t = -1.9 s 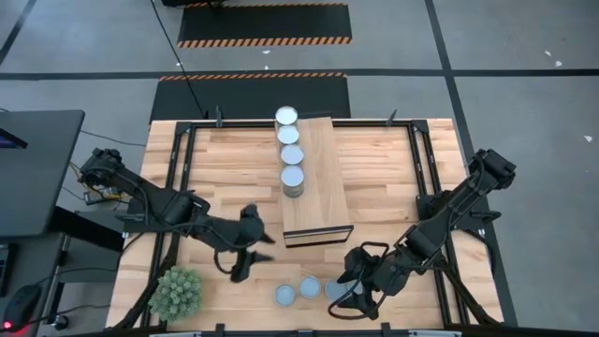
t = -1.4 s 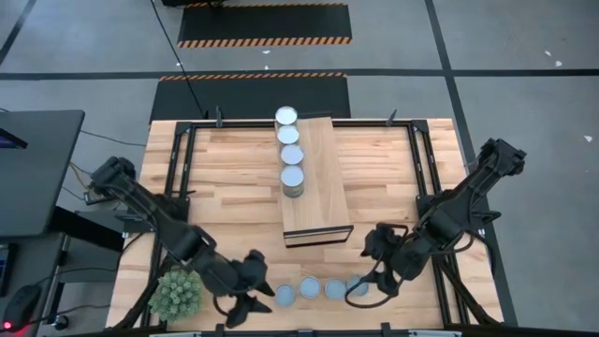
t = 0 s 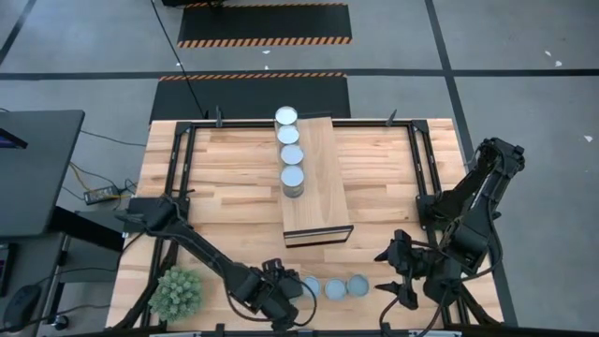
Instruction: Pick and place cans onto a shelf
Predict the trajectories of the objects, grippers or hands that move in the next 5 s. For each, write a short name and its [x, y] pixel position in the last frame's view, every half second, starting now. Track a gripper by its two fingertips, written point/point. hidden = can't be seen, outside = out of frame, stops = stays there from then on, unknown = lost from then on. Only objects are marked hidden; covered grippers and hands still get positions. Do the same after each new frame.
metal can: [358, 286] [358, 286] [358, 286] [358, 286] [358, 286] [358, 286] [369, 270] [379, 236] [370, 192] [353, 147] [330, 122]
robot's left gripper: [288, 281]/[293, 306] [310, 270]/[319, 294] [307, 277]/[315, 301] [306, 274]/[313, 299] [304, 275]/[312, 300] [302, 276]/[310, 301] [303, 260]/[313, 285] [307, 235]/[316, 261] [299, 196]/[309, 223] [281, 153]/[286, 180] [258, 119]/[267, 143]
robot's right gripper: [376, 287]/[375, 261] [377, 291]/[374, 264] [360, 300]/[357, 274] [356, 299]/[353, 272] [354, 301]/[352, 275] [355, 301]/[354, 277] [368, 281]/[367, 261] [377, 243]/[380, 224] [365, 196]/[374, 180] [344, 149]/[357, 136] [318, 128]/[330, 116]

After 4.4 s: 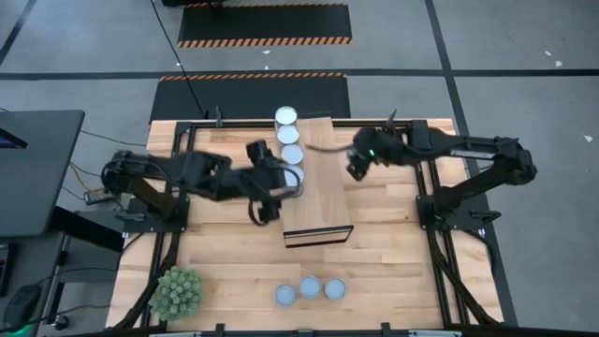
metal can: [358, 154] [331, 123] [323, 120] [322, 120] [322, 120] [323, 120] [322, 120] [319, 121] stops
robot's left gripper: [287, 164]/[292, 191] [260, 122]/[268, 147] [256, 114]/[264, 138] stops
robot's right gripper: [350, 156]/[363, 143] [321, 130]/[334, 117] [313, 127]/[326, 116] [312, 125]/[328, 112] [312, 118]/[328, 106] [326, 113]/[338, 98] [339, 108]/[351, 94] [329, 126]/[340, 112] [317, 137]/[327, 122] [320, 137]/[329, 122] [325, 129]/[325, 108]

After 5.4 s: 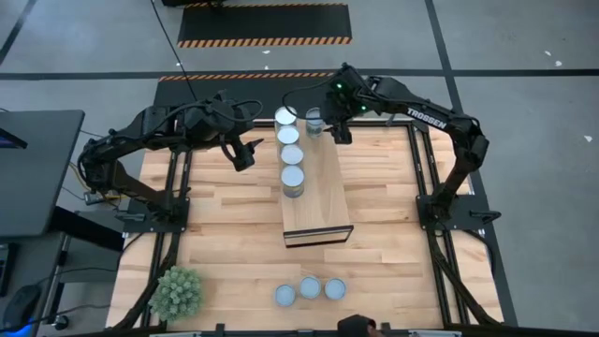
robot's left gripper: [253, 116]/[263, 139] [253, 116]/[263, 139] [253, 116]/[263, 139] [253, 116]/[263, 139] [253, 116]/[263, 139] [254, 115]/[264, 139] [254, 115]/[264, 139] [254, 115]/[264, 139] [254, 116]/[264, 139] [260, 142]/[268, 164] [270, 176]/[275, 197]
robot's right gripper: [323, 132]/[321, 112] [320, 130]/[319, 120] [319, 130]/[318, 122] [315, 127]/[316, 126] [313, 121]/[313, 120] [312, 119]/[313, 118] [310, 120]/[312, 119] [306, 123]/[311, 118] [309, 119]/[312, 112] [318, 121]/[321, 112] [332, 153]/[332, 144]

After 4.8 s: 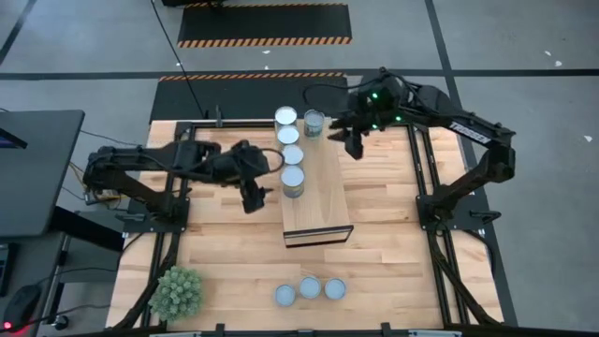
robot's left gripper: [266, 167]/[272, 189] [267, 181]/[272, 202] [274, 190]/[279, 208] [275, 216]/[277, 229] [267, 224]/[270, 237] [270, 235]/[274, 249] [267, 240]/[271, 254] stops
robot's right gripper: [328, 138]/[329, 129] [335, 186]/[334, 177] [337, 235]/[335, 224] [354, 290]/[351, 276] [361, 305]/[358, 290] [346, 305]/[345, 281] [342, 314]/[341, 285] [332, 298]/[332, 270] [329, 300]/[330, 272] [332, 302]/[333, 277] [339, 303]/[337, 282]

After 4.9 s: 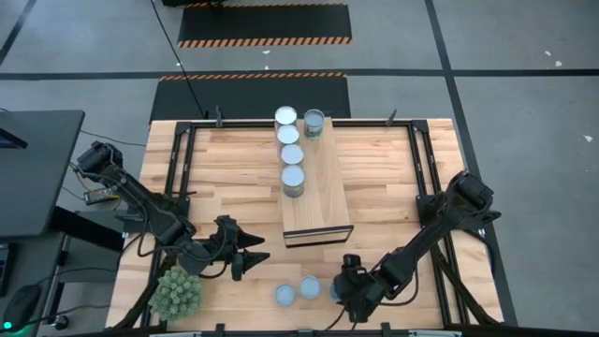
metal can: [339, 289] [341, 258] [330, 196] [324, 159] [320, 149] stops
robot's left gripper: [265, 241]/[270, 255] [265, 242]/[270, 256] [266, 237]/[272, 252] [265, 234]/[271, 249] [266, 225]/[274, 239] stops
robot's right gripper: [337, 302]/[336, 282] [339, 272]/[337, 249] [321, 202]/[326, 181] [321, 158]/[327, 141] [314, 154]/[320, 139] [311, 154]/[318, 138] [310, 155]/[318, 136] [321, 159]/[328, 138] [322, 200]/[326, 176] [321, 258]/[321, 230] [312, 301]/[310, 270]

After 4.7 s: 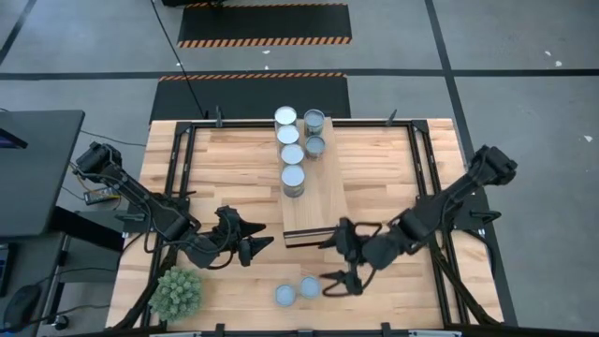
metal can: [310, 286] [310, 286] [310, 286] [310, 286] [310, 286] [310, 286] [310, 286] [310, 286] [311, 286] [315, 282] [323, 252]
robot's left gripper: [266, 227]/[274, 238] [267, 229]/[274, 242] [266, 230]/[274, 242] [263, 241]/[270, 255] [255, 250]/[263, 262] stops
robot's right gripper: [319, 275]/[319, 247] [309, 309]/[306, 278] [313, 312]/[308, 283] [313, 305]/[310, 278] [312, 301]/[309, 274] [304, 296]/[302, 269] [303, 297]/[300, 271] [309, 300]/[305, 275] [311, 298]/[307, 275] [316, 296]/[312, 275] [324, 266]/[321, 241]

